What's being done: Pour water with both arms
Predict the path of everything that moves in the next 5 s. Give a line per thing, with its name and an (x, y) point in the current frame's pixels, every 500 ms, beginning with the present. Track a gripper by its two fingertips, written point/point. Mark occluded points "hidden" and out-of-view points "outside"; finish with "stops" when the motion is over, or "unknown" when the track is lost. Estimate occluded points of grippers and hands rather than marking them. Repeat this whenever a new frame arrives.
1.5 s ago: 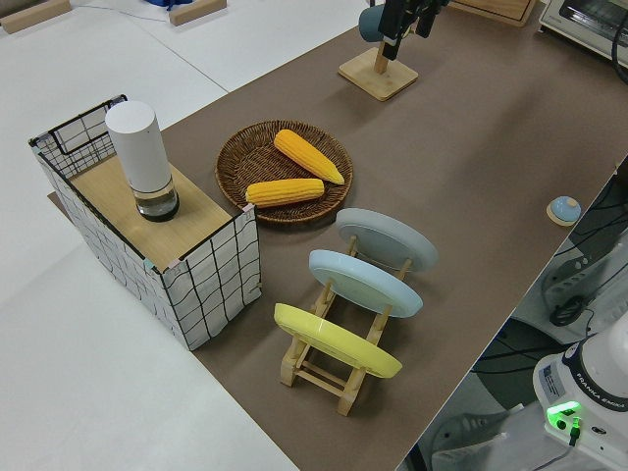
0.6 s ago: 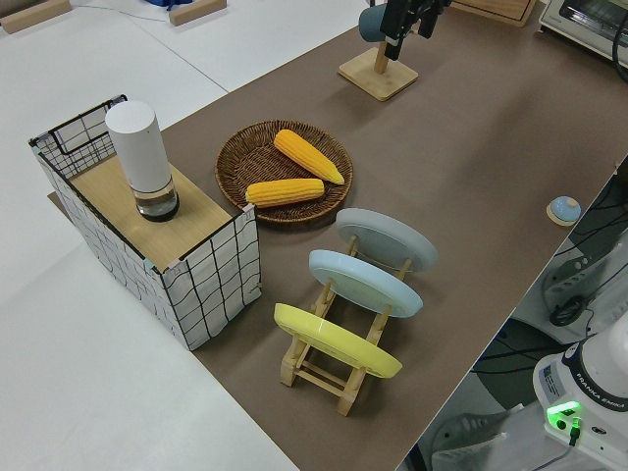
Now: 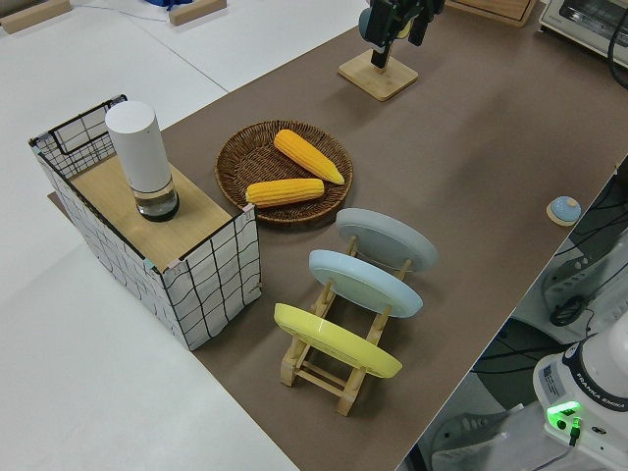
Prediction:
robot's left gripper: (412, 45)/(378, 66) (377, 83)/(334, 107) (345, 134)/(293, 160) (316, 159)/(259, 186) (271, 166)/(213, 198) (223, 148)/(167, 182) (196, 150)/(143, 184) (175, 156)/(125, 190) (172, 154)/(122, 188) (169, 147)/(121, 181) (167, 149)/(119, 184)
robot's right gripper: outside outside outside outside outside outside outside outside/(432, 2) outside stops

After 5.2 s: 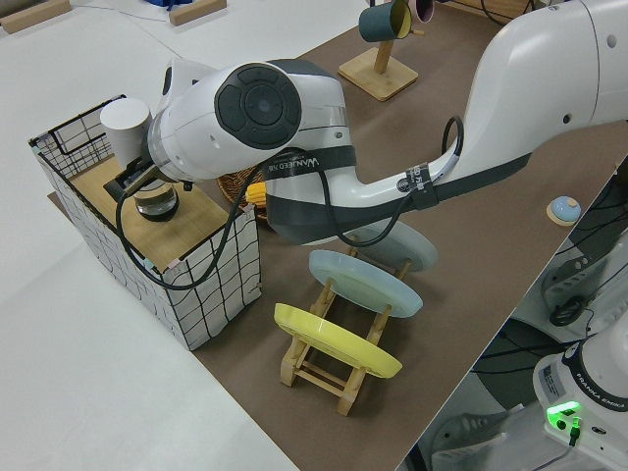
clear water bottle with white sleeve: (140, 160) (141, 160) (141, 160) (141, 160) (141, 160) (141, 159) (141, 157) (139, 153) (138, 150) (135, 144) (136, 135)
robot's left gripper: (167, 150)/(119, 184) (166, 150)/(119, 185) (161, 155)/(122, 182) (160, 156)/(122, 181) (156, 158)/(123, 180) (156, 158)/(123, 180) (155, 154)/(122, 177) (153, 149)/(120, 171) (152, 147)/(118, 170) (149, 143)/(115, 165) (143, 132)/(109, 155)
robot's right gripper: outside/(421, 0) outside outside outside outside outside outside outside outside outside outside

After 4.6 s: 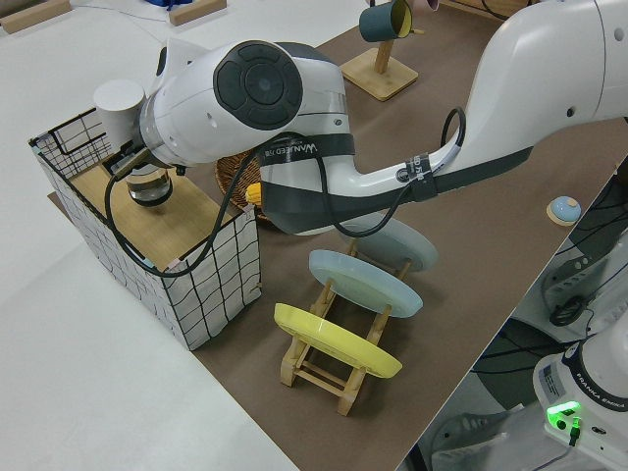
clear water bottle with white sleeve: (134, 143) (137, 133) (139, 123) (144, 111) (180, 85) (216, 59) (254, 38) (305, 51) (350, 66) (378, 88) (394, 107)
pink mug: (421, 0) hidden hidden hidden hidden hidden (482, 21) (472, 41) (460, 65) (441, 99) (428, 129)
robot's left gripper: (148, 141)/(114, 164) (144, 131)/(109, 153) (149, 126)/(114, 149) (157, 113)/(122, 137) (169, 92)/(133, 117) (210, 44)/(175, 67) (267, 15)/(237, 35) (332, 31)/(306, 50) (359, 64)/(335, 84) (386, 91)/(364, 110) (403, 115)/(382, 133)
robot's right gripper: outside outside outside outside outside outside (499, 12)/(498, 13) (497, 30)/(495, 30) (485, 61)/(484, 61) (459, 95)/(458, 95) (450, 124)/(448, 124)

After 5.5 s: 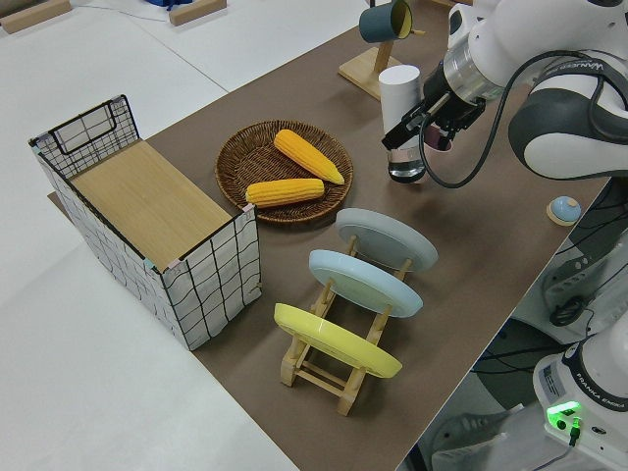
clear water bottle with white sleeve: (403, 125) (403, 125) (403, 126) (403, 126) (406, 128) (413, 130) (419, 133) (428, 138) (440, 147) (447, 152) (451, 154)
pink mug: (418, 154) (413, 162) stops
robot's left gripper: (408, 127)/(387, 145) (408, 128)/(387, 146) (408, 128)/(387, 146) (408, 128)/(388, 147) (408, 129)/(388, 147) (414, 130)/(394, 148) (425, 132)/(403, 149) (434, 145)/(411, 160) (448, 150)/(424, 164) (457, 157)/(432, 171) (462, 163)/(437, 176)
robot's right gripper: (442, 146)/(440, 146) (436, 158)/(434, 158) (443, 156)/(426, 156) (450, 150)/(421, 150) (463, 122)/(433, 123) (485, 69)/(465, 84) outside/(502, 5) outside outside outside outside

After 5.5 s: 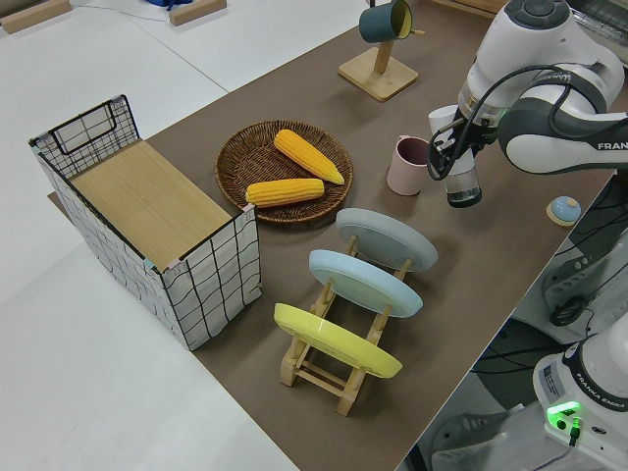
clear water bottle with white sleeve: (455, 157) (451, 161) (447, 164) (447, 166) (451, 167) (452, 167) (453, 168) (453, 168) (451, 169) stops
robot's left gripper: (465, 160)/(440, 173) (461, 165)/(436, 178) (457, 167)/(433, 179) (457, 168)/(432, 180) (463, 169)/(438, 180) (464, 170)/(440, 182) (465, 170)/(441, 182) (465, 170)/(441, 183) (465, 171)/(440, 183) (462, 173)/(437, 185) (458, 170)/(434, 182)

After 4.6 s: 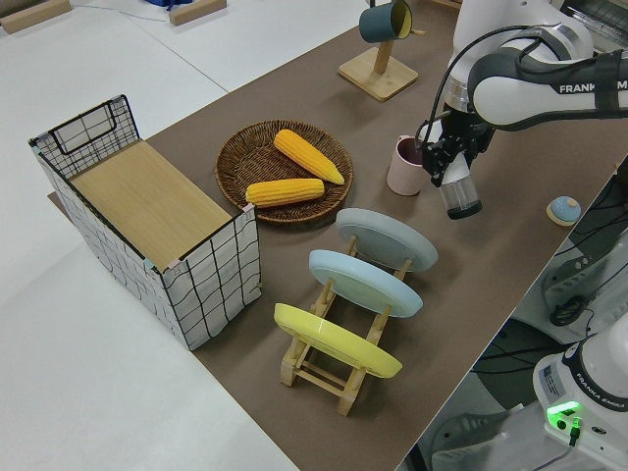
clear water bottle with white sleeve: (449, 170) (447, 166) (447, 166) (447, 161) (445, 155) (442, 152) (430, 145) (407, 131) (384, 118) (356, 74) (308, 48)
robot's left gripper: (461, 174)/(437, 185) (458, 170)/(434, 182) (460, 171)/(436, 183) (459, 168)/(435, 180) (457, 161)/(433, 174) (456, 163)/(433, 177) (439, 146)/(421, 162) (413, 129)/(397, 145) (383, 121)/(368, 137) (364, 82)/(348, 98) (307, 49)/(288, 64)

